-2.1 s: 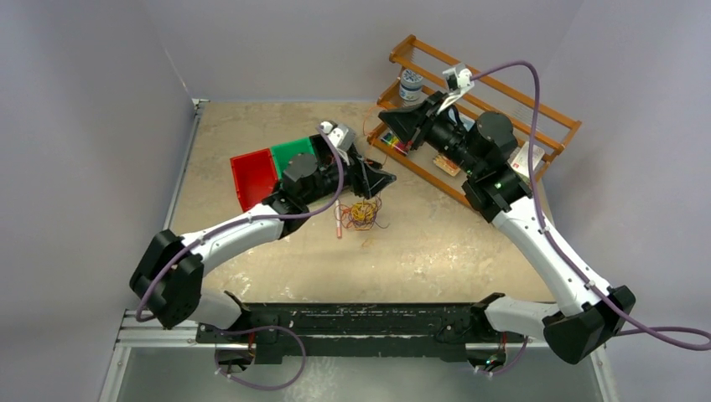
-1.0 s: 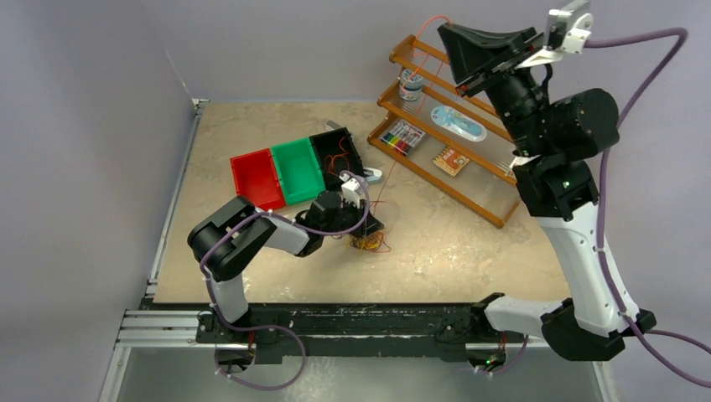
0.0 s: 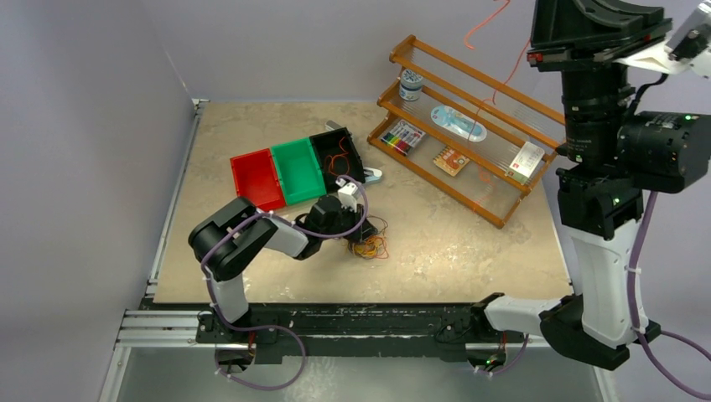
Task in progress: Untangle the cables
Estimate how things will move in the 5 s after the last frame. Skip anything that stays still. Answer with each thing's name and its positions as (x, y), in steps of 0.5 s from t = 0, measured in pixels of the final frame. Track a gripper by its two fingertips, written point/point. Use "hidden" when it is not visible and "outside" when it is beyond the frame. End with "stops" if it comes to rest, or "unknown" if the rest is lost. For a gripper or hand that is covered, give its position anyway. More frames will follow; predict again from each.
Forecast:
long orange cable: (493, 100) (426, 72) (368, 60) (349, 90) (337, 106) (336, 124) (339, 137) (338, 146) (338, 155) (337, 161) (339, 161)
robot's left gripper: (375, 229)/(377, 230) (362, 197)/(371, 201) (316, 179)/(327, 179) (305, 188)/(316, 186) (303, 190)/(313, 189) (303, 194)/(313, 192) (296, 196)/(307, 194) (292, 195)/(303, 193) stops
robot's right gripper: outside outside (379, 6)/(379, 6) outside (334, 20)/(334, 20) (332, 61)/(332, 61) (342, 90)/(342, 90) (343, 112)/(343, 112) (340, 140)/(340, 140) (331, 149)/(331, 149) (333, 149)/(340, 146)

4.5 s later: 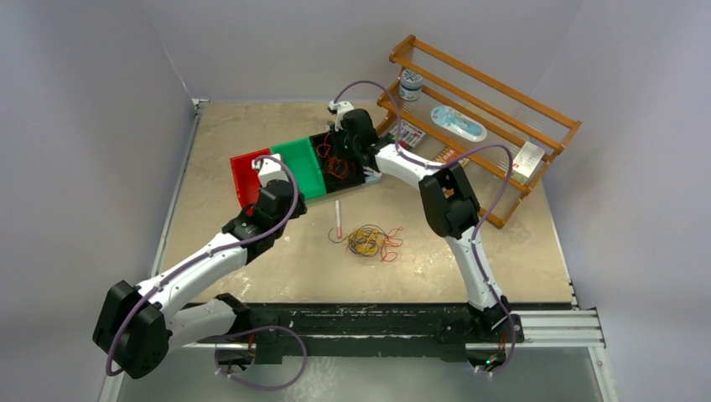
robot's left gripper: (291, 198)/(302, 195) (290, 199)/(304, 197) (296, 197)/(311, 194) (309, 197)/(321, 196) (291, 190)/(304, 188) (290, 191)/(303, 189) (290, 191)/(303, 189) (291, 192)/(303, 190) (292, 192)/(304, 190) (291, 192)/(305, 190) (316, 203)/(330, 203)
robot's right gripper: (332, 150)/(332, 150) (333, 147)/(341, 144) (342, 132)/(352, 127) (350, 162)/(360, 154) (336, 164)/(343, 152) (337, 159)/(337, 159) (333, 156)/(333, 156) (330, 158)/(330, 158) (332, 168)/(334, 166) (327, 145)/(337, 138) (377, 171)/(388, 167)

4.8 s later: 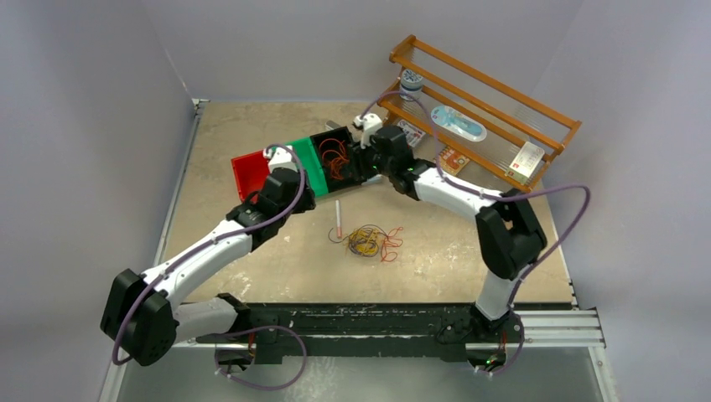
short orange cable: (388, 242) (388, 242) (388, 243) (388, 244) (388, 244) (388, 244) (389, 239) (399, 197) (411, 168) (458, 122) (454, 104)
robot's left gripper: (298, 195)/(312, 193) (347, 208)/(360, 212) (361, 225)/(374, 231) (363, 234)/(370, 237) (363, 234)/(368, 236) (363, 234)/(368, 236) (363, 234)/(367, 236) (364, 235)/(364, 236) (367, 233)/(368, 234) (369, 231)/(370, 232) (363, 232)/(369, 234)
robot's right gripper: (348, 165)/(359, 159) (397, 188)/(410, 185) (400, 220)/(417, 220) (395, 229)/(412, 229) (390, 226)/(404, 229) (392, 222)/(403, 228) (394, 220)/(394, 220) (417, 158)/(417, 158) (452, 104)/(452, 104) (489, 60)/(489, 60) (467, 44)/(467, 44)

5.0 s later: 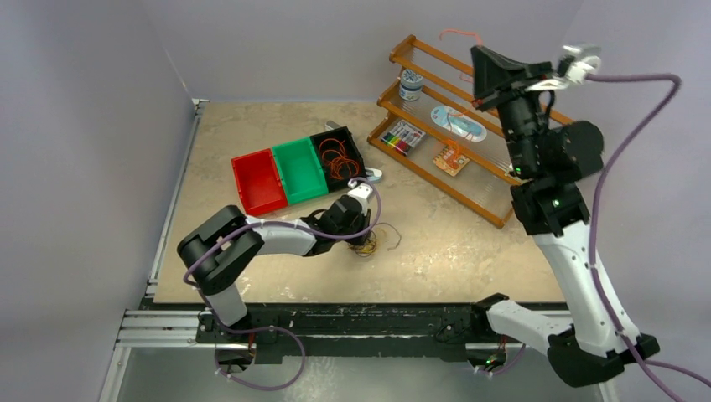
short orange cable: (458, 104) (405, 99) (361, 105) (337, 138) (339, 151) (337, 160) stops
robot's left gripper: (366, 232)/(370, 233) (343, 207)/(356, 211) (286, 194)/(301, 192) (274, 199)/(289, 196) (274, 200)/(289, 197) (275, 200)/(290, 197) (275, 201)/(291, 197) (275, 202)/(294, 198) (297, 204)/(315, 203) (320, 217)/(337, 219) (331, 221)/(339, 222)
robot's right gripper: (474, 44)/(474, 44) (402, 68)/(402, 68) (354, 85)/(354, 85) (339, 98)/(339, 98) (337, 123)/(337, 123) (330, 161)/(330, 161) (331, 161)/(333, 160) (324, 132)/(334, 128) (354, 144)/(367, 140) (375, 202)/(390, 198) (371, 231)/(385, 227)

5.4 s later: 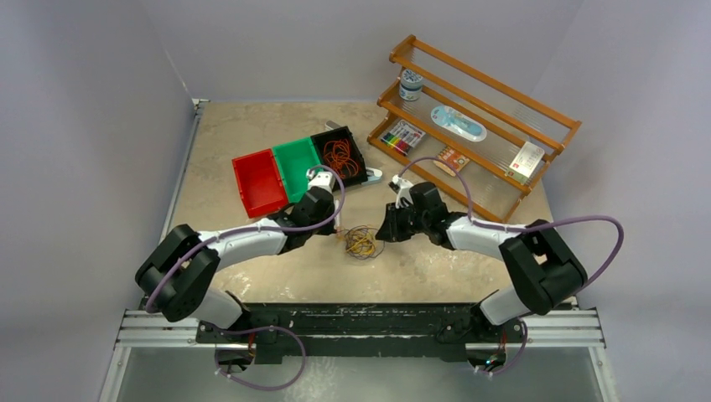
yellow cable: (360, 242) (362, 240) (363, 239) (364, 239) (364, 239) (365, 236) (367, 223) (370, 209) (371, 208) (370, 218) (368, 233)
dark purple cable: (361, 241) (362, 239) (363, 238) (363, 237) (362, 236) (363, 233) (366, 220) (370, 206) (369, 205) (370, 210) (372, 222)
robot's left gripper: (332, 221)/(334, 221) (325, 210)/(333, 211) (324, 211)/(332, 211) (323, 211)/(332, 211) (321, 209)/(333, 209) (319, 206)/(333, 206) (328, 201)/(348, 203) (341, 204)/(361, 208) (331, 189)/(351, 195) (341, 199)/(360, 209) (349, 198)/(366, 214)
robot's right gripper: (376, 236)/(378, 235) (380, 226)/(382, 225) (380, 230)/(386, 228) (379, 229)/(385, 227) (378, 225)/(380, 224) (377, 224)/(378, 224) (378, 191)/(378, 191) (375, 184)/(375, 184) (383, 181)/(383, 181) (375, 189)/(375, 189) (379, 198)/(379, 198)

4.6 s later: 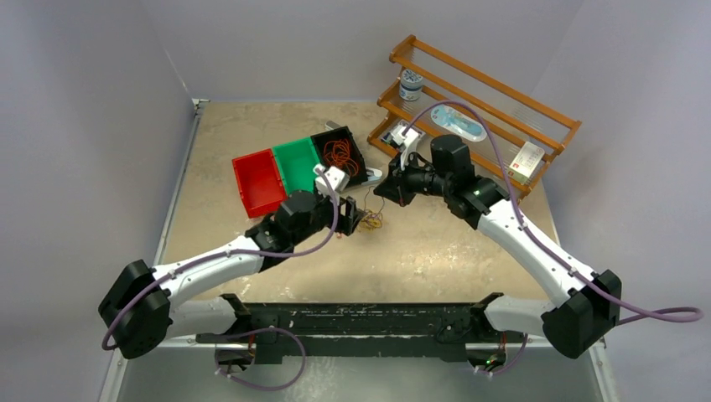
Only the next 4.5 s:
yellow cable: (370, 221) (368, 238) (368, 239) (365, 232) (360, 224) (364, 219) (365, 219) (364, 210) (353, 210) (345, 244)
dark purple cable: (371, 211) (372, 225) (370, 228) (365, 223) (359, 214) (361, 208) (361, 207) (361, 202) (356, 197) (346, 214)
robot's left gripper: (346, 200)/(365, 212) (353, 197)/(368, 214) (363, 203)/(372, 214) (368, 199)/(369, 200) (368, 182)/(369, 182) (370, 173)/(371, 173) (367, 172)/(368, 173) (365, 171)/(367, 172) (369, 156)/(371, 157) (364, 115)/(365, 116)
robot's right gripper: (375, 190)/(375, 190) (379, 199)/(379, 199) (377, 204)/(377, 204) (380, 209)/(386, 202) (377, 206)/(392, 191) (360, 197)/(369, 185) (368, 197)/(380, 181) (361, 197)/(371, 180) (345, 195)/(350, 187) (344, 217)/(348, 212)

